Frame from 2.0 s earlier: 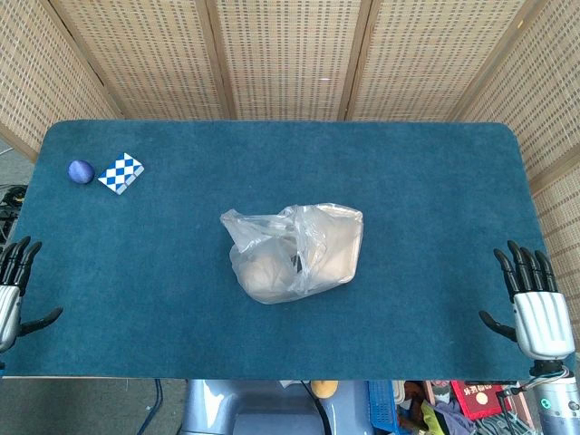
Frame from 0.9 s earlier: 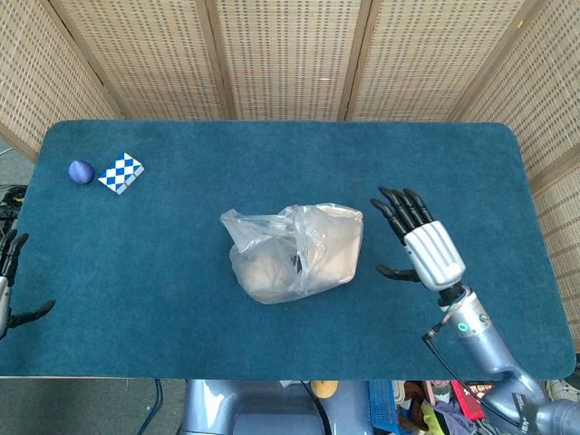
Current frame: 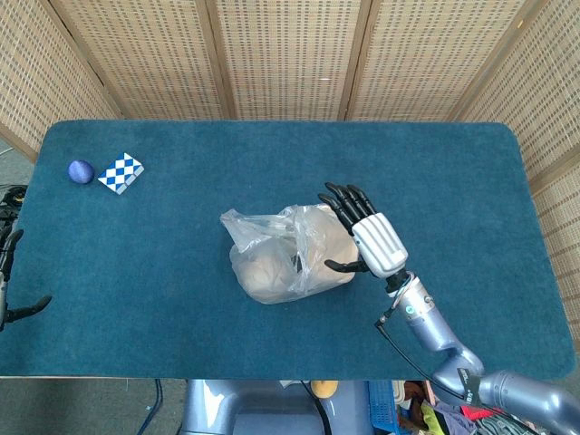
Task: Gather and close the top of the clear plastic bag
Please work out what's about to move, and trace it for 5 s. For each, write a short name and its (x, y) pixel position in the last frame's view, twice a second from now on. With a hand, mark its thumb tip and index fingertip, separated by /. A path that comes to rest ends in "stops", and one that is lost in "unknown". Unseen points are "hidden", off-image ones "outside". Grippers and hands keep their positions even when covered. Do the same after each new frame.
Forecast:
left robot hand: (51, 296)/(23, 230) (51, 295)/(23, 229) (50, 295)/(21, 228) (55, 295)/(28, 228) (81, 296)/(64, 228) (127, 293)/(124, 225) (180, 290)/(196, 229) (213, 278)/(230, 227) (225, 248)/(246, 211) (216, 225)/(253, 198) (210, 203)/(256, 188)
right robot hand: (325, 262)/(318, 195) (286, 270)/(275, 201) (269, 262)/(262, 194) (257, 239)/(254, 175) (266, 222)/(256, 178) (267, 216)/(252, 180) (264, 216)/(248, 179) (265, 217)/(248, 182) (265, 222)/(247, 187) (267, 225)/(250, 189) (269, 225)/(252, 190)

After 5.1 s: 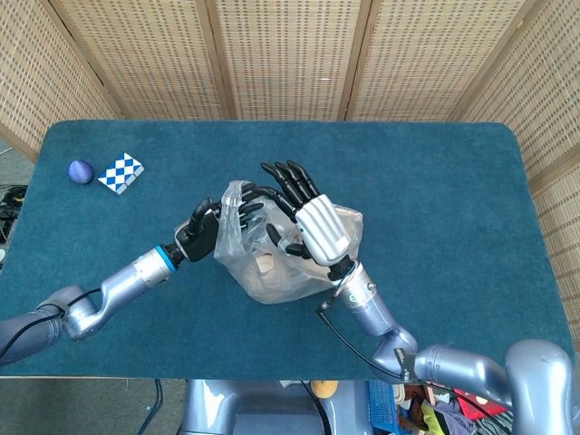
clear plastic bag with contents: (288, 247) (289, 247) (289, 245) (286, 246) (289, 250) (294, 252) (298, 254) (299, 255) stops
left robot hand: (209, 198)/(256, 187) (196, 176)/(264, 188) (192, 173)/(268, 188) (197, 184)/(270, 200) (211, 197)/(278, 216) (227, 207)/(286, 222) (241, 221)/(294, 231) (258, 233)/(303, 235) (271, 259)/(310, 239) (285, 306)/(317, 241) (288, 311)/(320, 241)
right robot hand: (269, 225)/(252, 189) (270, 223)/(248, 189) (278, 216)/(262, 179) (283, 208)/(268, 170) (281, 202)/(266, 164) (275, 199)/(259, 160) (271, 200)/(254, 160) (268, 201)/(250, 162) (264, 202)/(246, 164) (264, 203)/(246, 164) (260, 206)/(240, 167)

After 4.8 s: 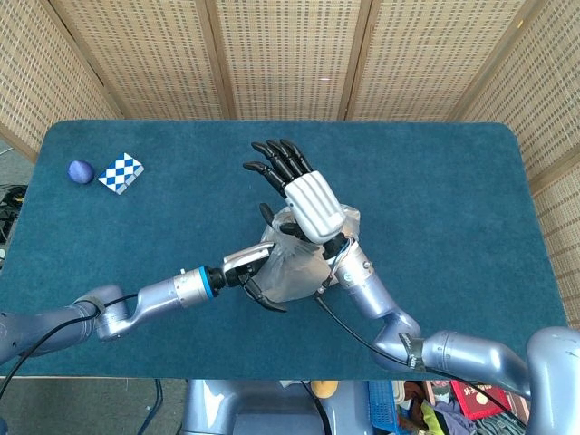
left robot hand: (287, 311)/(320, 242) (288, 310)/(320, 239) (294, 313)/(326, 238) (306, 314)/(340, 236) (310, 311)/(343, 232) (307, 309)/(340, 230) (312, 300)/(350, 224) (307, 295)/(343, 227) (316, 313)/(343, 235) (318, 311)/(346, 239) (318, 305)/(346, 240)
right robot hand: (262, 204)/(243, 165) (257, 208)/(236, 170) (253, 210)/(232, 171) (251, 212)/(229, 173) (251, 212)/(228, 172) (252, 208)/(230, 169) (249, 208)/(227, 167) (254, 206)/(233, 165) (253, 203)/(233, 162) (253, 204)/(232, 164) (251, 207)/(229, 167)

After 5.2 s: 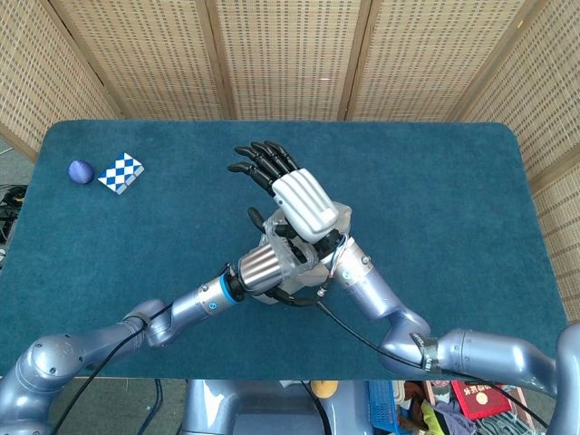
left robot hand: (318, 302)/(346, 240) (323, 294)/(358, 248) (326, 287)/(360, 239) (326, 291)/(365, 242) (328, 296)/(366, 253) (327, 301)/(368, 262) (332, 294)/(372, 253) (344, 284)/(374, 233) (348, 276)/(369, 207) (339, 263)/(353, 204) (334, 255)/(342, 183)
right robot hand: (250, 208)/(227, 168) (241, 225)/(215, 187) (236, 235)/(207, 199) (236, 242)/(207, 205) (237, 230)/(209, 192) (236, 236)/(207, 193) (241, 271)/(206, 197) (273, 279)/(236, 202) (326, 287)/(280, 206) (346, 258)/(329, 173) (405, 245)/(406, 162)

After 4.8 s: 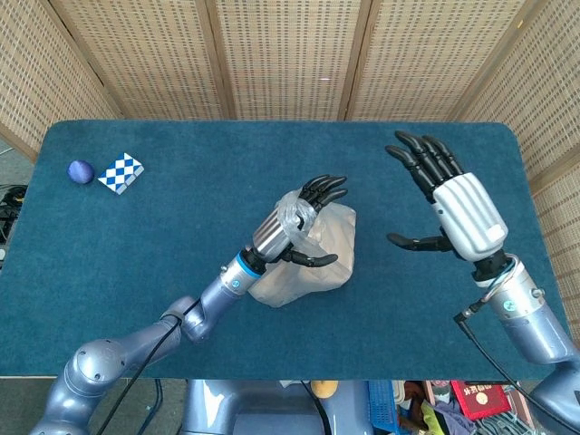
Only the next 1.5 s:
clear plastic bag with contents: (304, 250) (298, 242) (292, 232) (283, 224)
left robot hand: (337, 257)/(347, 191) (327, 251)/(332, 166) (318, 248)/(319, 208) (283, 228)/(283, 224)
right robot hand: (388, 237)/(385, 148) (440, 263)/(449, 191) (448, 291)/(463, 225) (449, 300)/(467, 234)

